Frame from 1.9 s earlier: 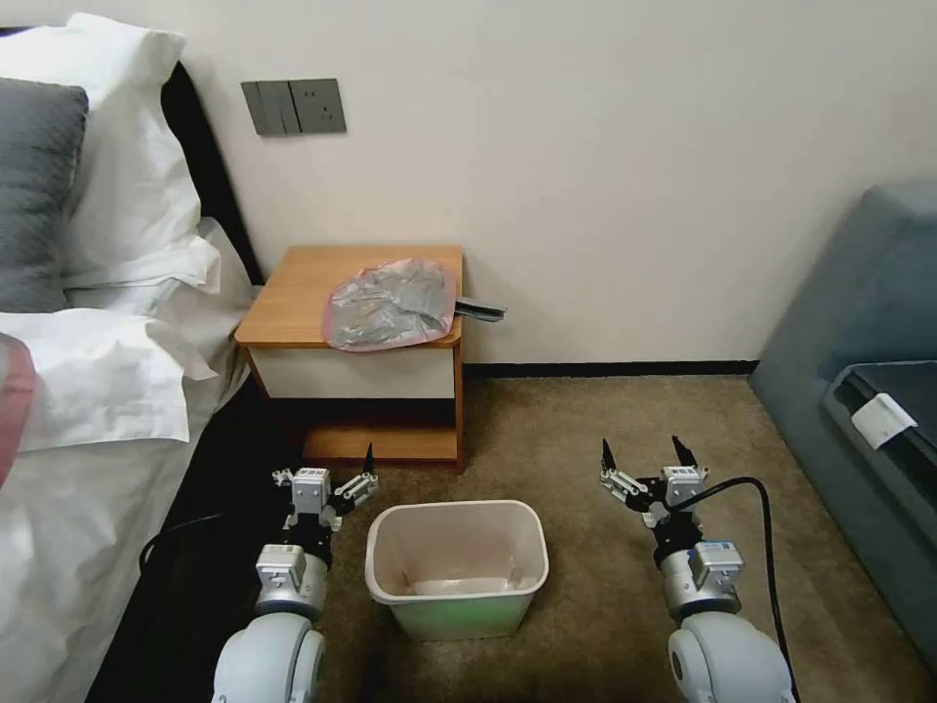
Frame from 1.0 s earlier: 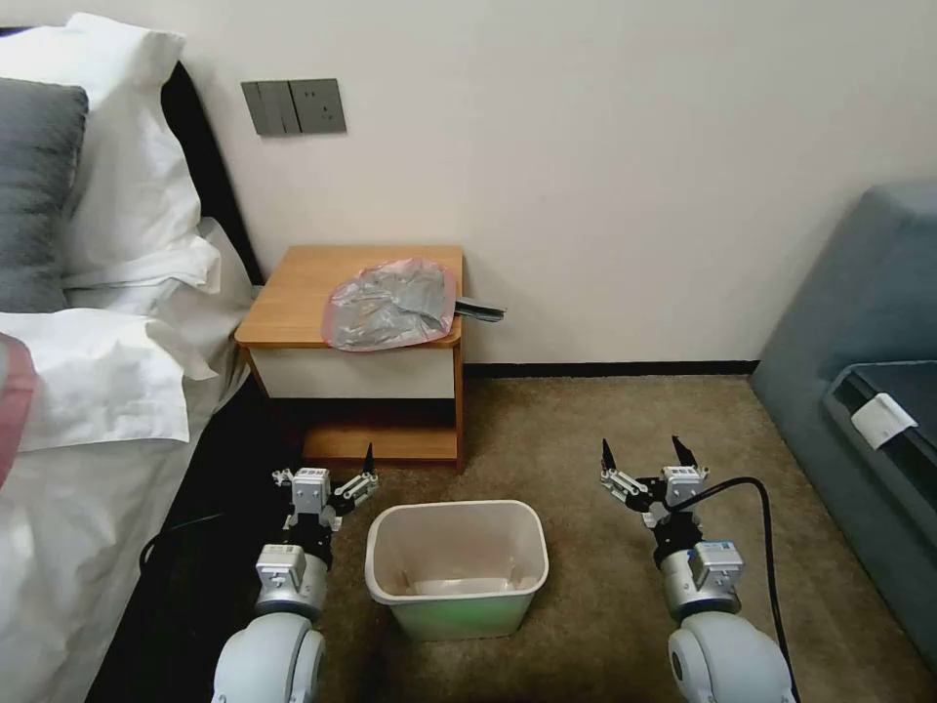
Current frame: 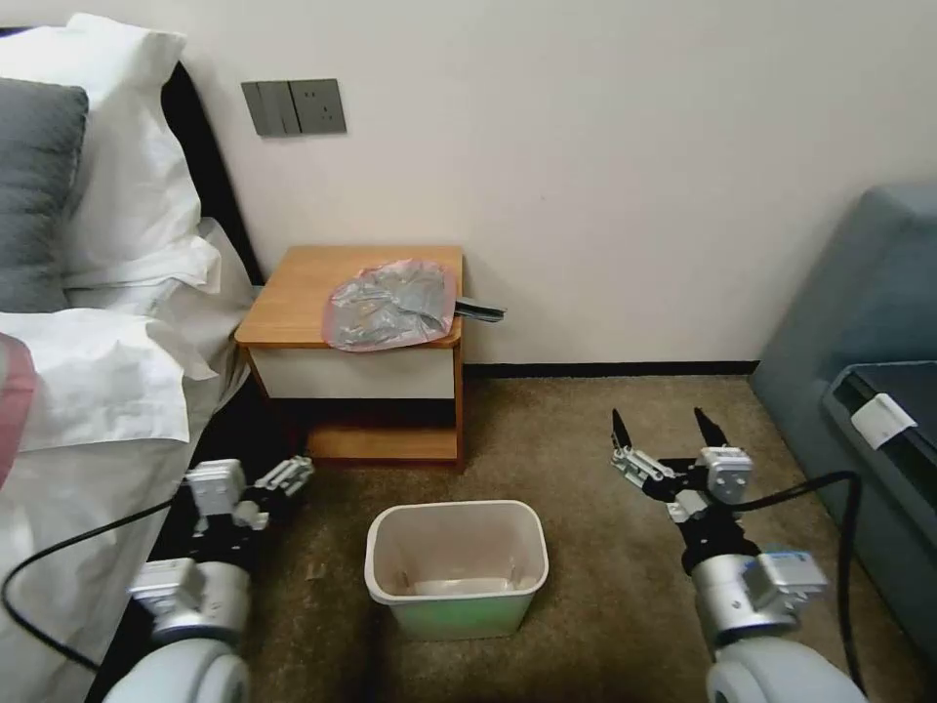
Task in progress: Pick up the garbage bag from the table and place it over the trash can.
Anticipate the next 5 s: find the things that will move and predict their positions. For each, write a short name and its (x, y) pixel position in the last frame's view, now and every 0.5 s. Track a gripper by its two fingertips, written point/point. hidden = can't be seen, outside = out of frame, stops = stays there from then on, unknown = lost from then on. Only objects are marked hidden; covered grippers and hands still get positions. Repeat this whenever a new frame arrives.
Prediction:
gray garbage bag with pink rim: (395, 305) (395, 305) (395, 305) (395, 305) (395, 305) (395, 305) (395, 305) (396, 306) (384, 335) (397, 464) (397, 571)
left gripper: (209, 431)/(296, 431) (157, 429)/(250, 436) (198, 446)/(286, 457) (218, 462)/(303, 477) (208, 478)/(293, 493) (198, 492)/(285, 508) (194, 496)/(281, 513) (192, 498)/(280, 516) (193, 495)/(281, 511) (198, 489)/(286, 505) (198, 482)/(286, 497)
right gripper: (613, 407)/(695, 407) (615, 406)/(701, 407) (597, 410)/(673, 415) (572, 400)/(629, 398) (539, 368)/(561, 341) (509, 340)/(504, 296) (492, 324)/(490, 296) (484, 315)/(485, 301) (477, 328)/(479, 324) (482, 412)/(482, 406) (482, 499)/(482, 495)

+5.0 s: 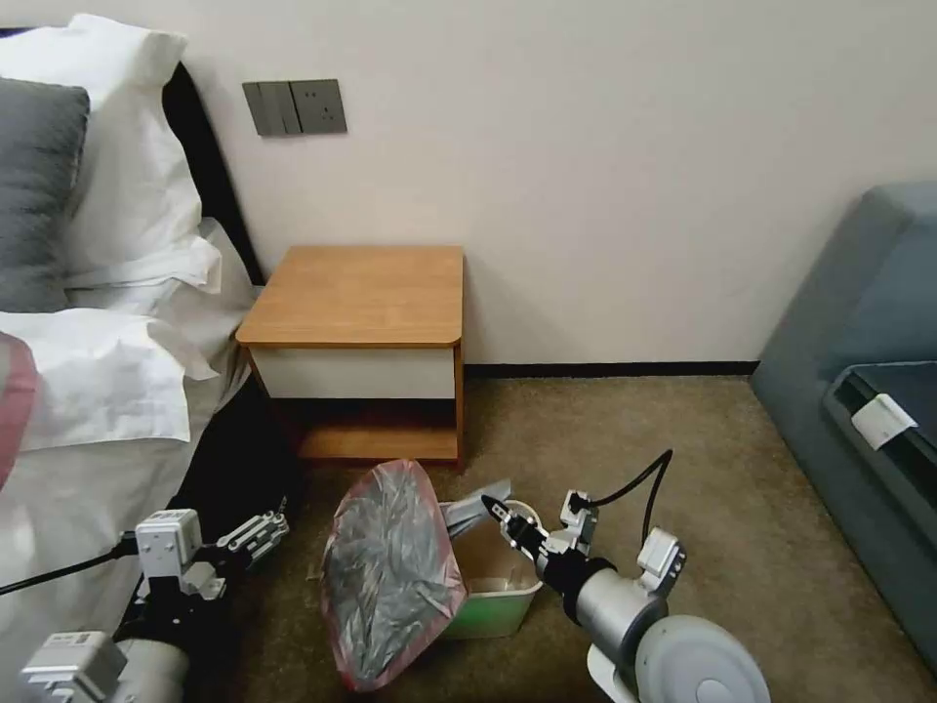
gray garbage bag with pink rim: (397, 571) (388, 583) (395, 574) (408, 558) (410, 558) (416, 555) (419, 552) (422, 551) (426, 551) (427, 539) (435, 527)
light green trash can: (457, 567) (457, 567) (457, 567) (457, 567) (457, 567) (457, 567) (457, 567) (457, 567) (457, 567) (461, 554) (470, 536)
left gripper: (198, 482)/(286, 497) (201, 475)/(288, 488) (241, 484)/(327, 491) (303, 504)/(385, 504) (332, 529)/(376, 526) (347, 545)/(387, 542) (355, 540)/(394, 537) (365, 540)/(398, 538) (382, 545)/(392, 543) (384, 521)/(394, 520) (385, 507)/(394, 507)
right gripper: (482, 499)/(482, 495) (489, 527)/(488, 521) (504, 514)/(499, 500) (518, 482)/(512, 467) (520, 480)/(514, 464) (517, 485)/(511, 469) (515, 489)/(508, 473) (515, 495)/(508, 479) (517, 494)/(509, 477) (542, 494)/(489, 482) (509, 483)/(451, 501)

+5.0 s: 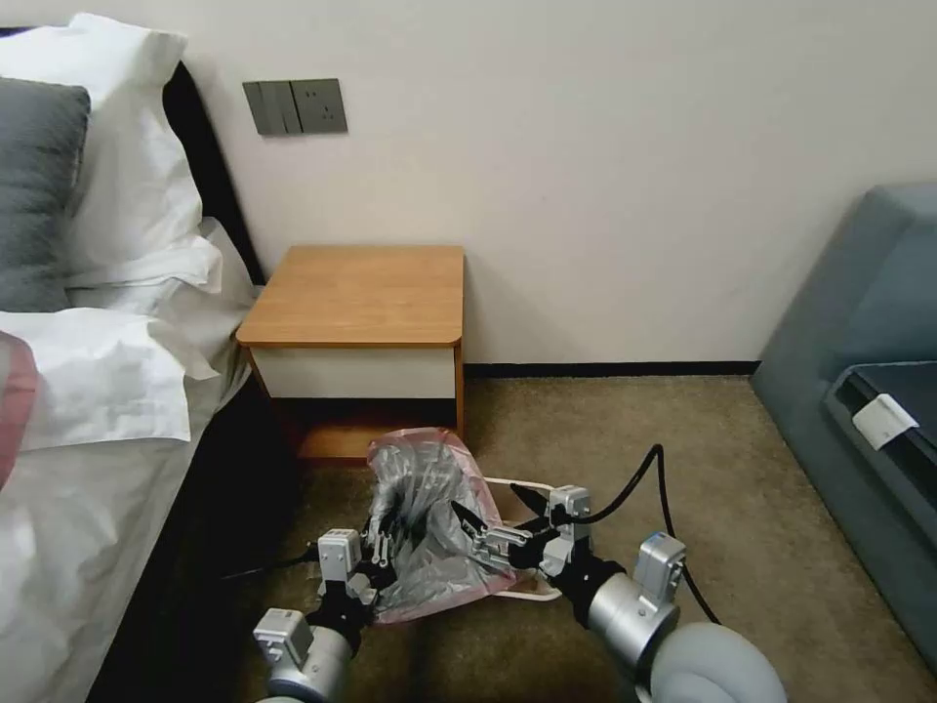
gray garbage bag with pink rim: (435, 527) (436, 524) (435, 524) (442, 501) (448, 481) (446, 477) (438, 477) (428, 473) (419, 467) (416, 464) (419, 455)
light green trash can: (470, 536) (473, 535) (473, 533) (472, 530) (468, 521) (454, 495) (442, 482) (433, 473) (426, 466) (419, 463) (425, 455)
left gripper: (385, 507)/(394, 507) (387, 504)/(395, 504) (385, 504)/(394, 504) (383, 501)/(391, 501) (377, 496)/(386, 496) (362, 480)/(370, 481) (352, 469)/(359, 471) (344, 464)/(351, 465) (337, 460)/(344, 461) (329, 460)/(337, 461) (335, 453)/(343, 454)
right gripper: (509, 483)/(451, 501) (486, 489)/(449, 491) (468, 491)/(463, 489) (493, 446)/(487, 444) (519, 414)/(513, 412) (544, 430)/(539, 427) (538, 444)/(535, 440) (533, 464)/(530, 459) (529, 486)/(526, 480) (545, 477)/(539, 464) (521, 431)/(512, 414)

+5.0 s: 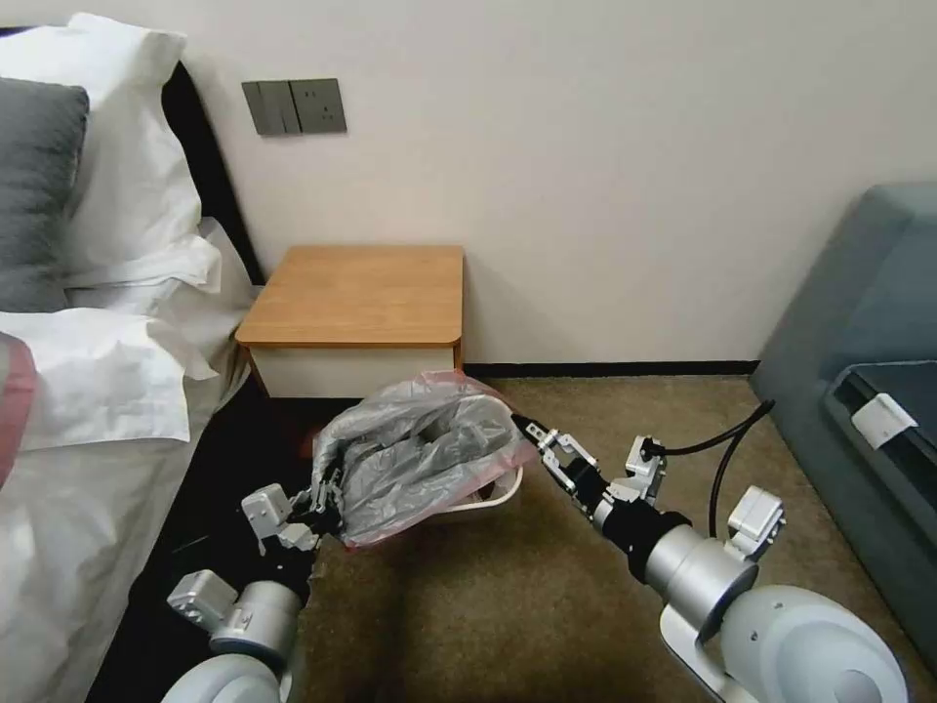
gray garbage bag with pink rim: (419, 455) (421, 451) (423, 447) (425, 456) (425, 462) (422, 461) (420, 461) (401, 448) (414, 470) (412, 480) (413, 482)
light green trash can: (425, 455) (428, 455) (431, 454) (427, 457) (422, 458) (419, 459) (419, 460) (400, 445) (413, 469) (413, 482) (415, 485)
left gripper: (335, 453)/(343, 454) (338, 452)/(345, 453) (341, 451)/(348, 453) (338, 449)/(345, 450) (334, 446)/(342, 447) (333, 444)/(340, 445) (335, 444)/(343, 445) (309, 438)/(316, 439) (328, 447)/(335, 448) (329, 460)/(337, 462) (330, 463)/(338, 464)
right gripper: (521, 431)/(512, 414) (526, 425)/(520, 414) (531, 420)/(527, 413) (533, 438)/(531, 432) (532, 453)/(530, 448) (526, 456)/(524, 450) (527, 467)/(526, 461) (534, 476)/(530, 460) (520, 376)/(464, 398) (395, 428)/(374, 472) (375, 449)/(364, 478)

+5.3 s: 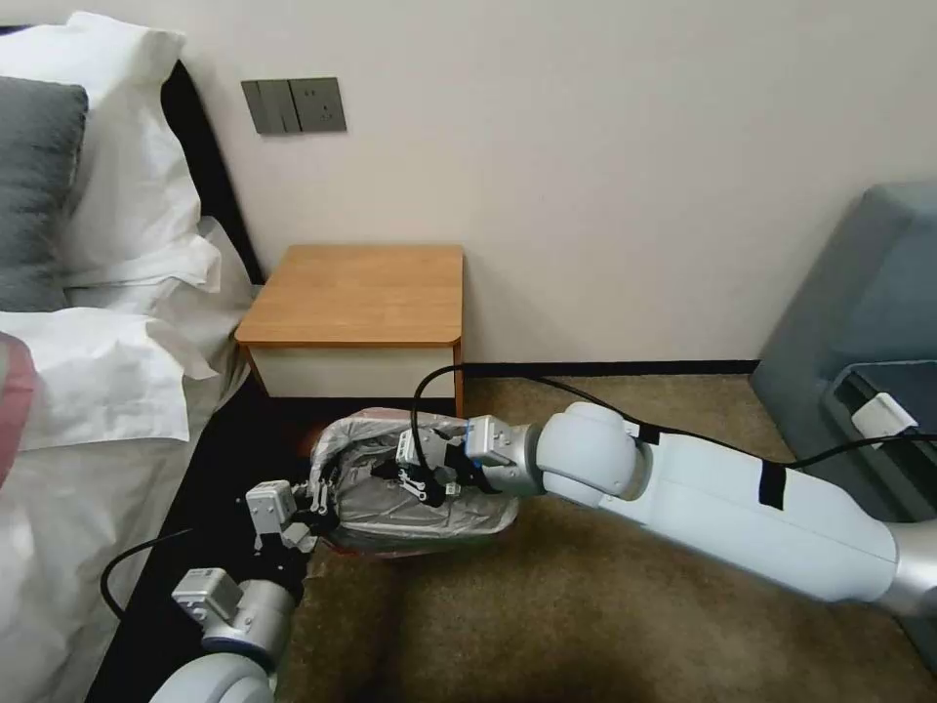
gray garbage bag with pink rim: (414, 482) (423, 483) (424, 481) (421, 479) (418, 489) (434, 514) (456, 543) (459, 560) stops
light green trash can: (416, 485) (425, 486) (425, 484) (423, 482) (419, 491) (435, 515) (457, 545) (459, 564) stops
left gripper: (331, 463)/(338, 464) (342, 466)/(349, 467) (345, 465)/(352, 467) (342, 466)/(349, 468) (337, 479)/(344, 480) (352, 500)/(360, 501) (376, 522)/(383, 523) (375, 538)/(390, 536) (343, 533)/(392, 527) (282, 510)/(355, 504) (220, 486)/(318, 482)
right gripper: (378, 457)/(370, 472) (396, 473)/(393, 481) (392, 481)/(389, 489) (387, 479)/(384, 486) (402, 458)/(398, 464) (493, 429)/(466, 440) (602, 407)/(540, 425) (612, 408)/(538, 428) (614, 416)/(539, 434) (648, 446)/(570, 458) (681, 476)/(602, 482)

